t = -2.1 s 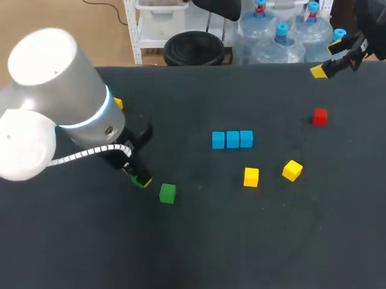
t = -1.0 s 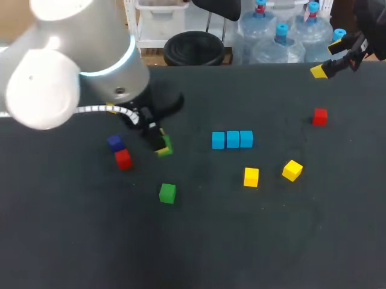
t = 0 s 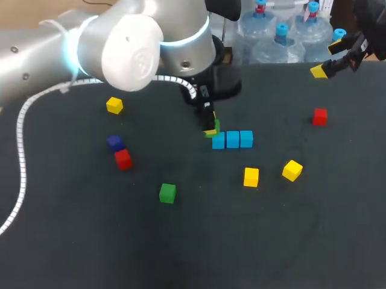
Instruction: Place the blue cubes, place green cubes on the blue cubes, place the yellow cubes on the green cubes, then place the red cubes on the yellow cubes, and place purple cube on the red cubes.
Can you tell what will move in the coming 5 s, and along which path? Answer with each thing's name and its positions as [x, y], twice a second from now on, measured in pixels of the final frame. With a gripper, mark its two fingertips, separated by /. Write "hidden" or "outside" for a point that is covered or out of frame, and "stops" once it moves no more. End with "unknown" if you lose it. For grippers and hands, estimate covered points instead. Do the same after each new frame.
green cube: [212, 128] [218, 129] [223, 127] [223, 128] [223, 127] [222, 132] stops
robot's left gripper: [211, 121]/[211, 131] [216, 122]/[216, 131] [223, 120]/[223, 129] [222, 121]/[223, 130] [222, 120]/[222, 128] [221, 126]/[222, 134] [221, 124]/[222, 133] [222, 125]/[223, 133] [222, 125]/[223, 133] [222, 124]/[223, 133] [222, 116]/[224, 141]

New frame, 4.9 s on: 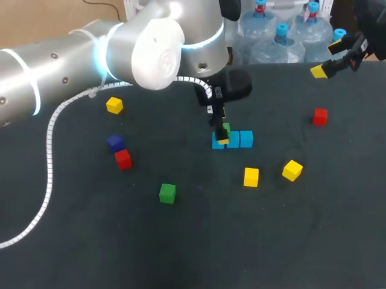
robot's left gripper: [222, 118]/[224, 140] [210, 107]/[213, 133] [183, 122]/[185, 150] [163, 130]/[165, 161] [160, 158]/[161, 191] [158, 174]/[157, 207] [165, 179]/[161, 212] [167, 180]/[167, 196] [173, 173]/[173, 174] [169, 175]/[169, 184] [169, 173]/[168, 202]

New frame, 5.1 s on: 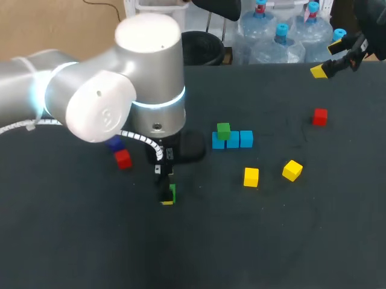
green cube: [168, 194] [171, 179] [200, 155] [248, 154] [269, 157] [274, 237] [266, 261] stops
robot's left gripper: [169, 173]/[167, 202] [171, 174]/[170, 184] [199, 149]/[198, 160] [253, 145]/[248, 155] [275, 149]/[269, 159] [282, 133]/[269, 162] [213, 85]/[211, 117] [130, 71]/[144, 99] [111, 78]/[140, 95] [112, 80]/[142, 98] [112, 81]/[142, 98]
robot's right gripper: [315, 73]/[330, 52] [315, 73]/[330, 52] [315, 73]/[330, 52] [315, 73]/[330, 52] [315, 73]/[330, 52] [315, 73]/[330, 52] [315, 73]/[330, 52] [312, 76]/[327, 54] [312, 100]/[311, 70] [311, 126]/[301, 98] [310, 126]/[300, 98]

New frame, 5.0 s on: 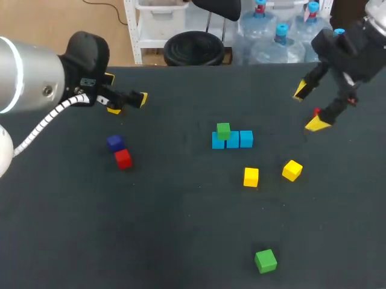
green cube: [266, 261] [266, 261] [266, 261] [266, 261] [268, 253] [272, 233] [277, 213] [275, 185] [260, 153] [247, 136] [245, 131]
robot's right gripper: [310, 126]/[300, 98] [286, 189]/[274, 163] [293, 242]/[273, 210] [283, 273]/[265, 236] [281, 281]/[263, 245] [272, 264]/[266, 251] [286, 241]/[283, 228] [283, 192]/[279, 180] [269, 152]/[266, 142] [250, 136]/[248, 127] [250, 134]/[248, 125]

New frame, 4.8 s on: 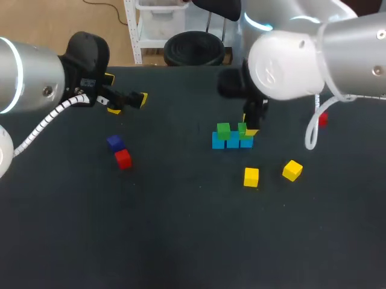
robot's right gripper: [250, 133]/[248, 125] [250, 135]/[248, 126] [249, 134]/[247, 126] [250, 134]/[248, 126] [249, 134]/[247, 126] [249, 134]/[247, 126] [248, 133]/[247, 125] [249, 134]/[246, 123] [248, 136]/[243, 113] [261, 137]/[256, 114] [271, 174]/[265, 148]

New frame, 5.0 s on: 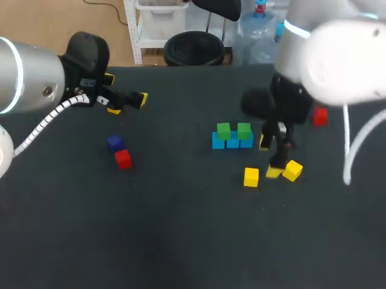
yellow cube: [251, 177] [251, 177] [251, 177] [251, 177] [251, 179] [249, 180] [246, 163] [240, 136] [233, 125] [235, 121] [236, 123]
robot's right gripper: [271, 174]/[265, 148] [263, 202]/[258, 171] [255, 199]/[252, 167] [254, 196]/[252, 164] [257, 192]/[256, 166] [254, 184]/[254, 173] [254, 171]/[252, 160] [247, 135]/[245, 125] [237, 127]/[236, 118] [240, 123]/[239, 115] [240, 126]/[240, 117]

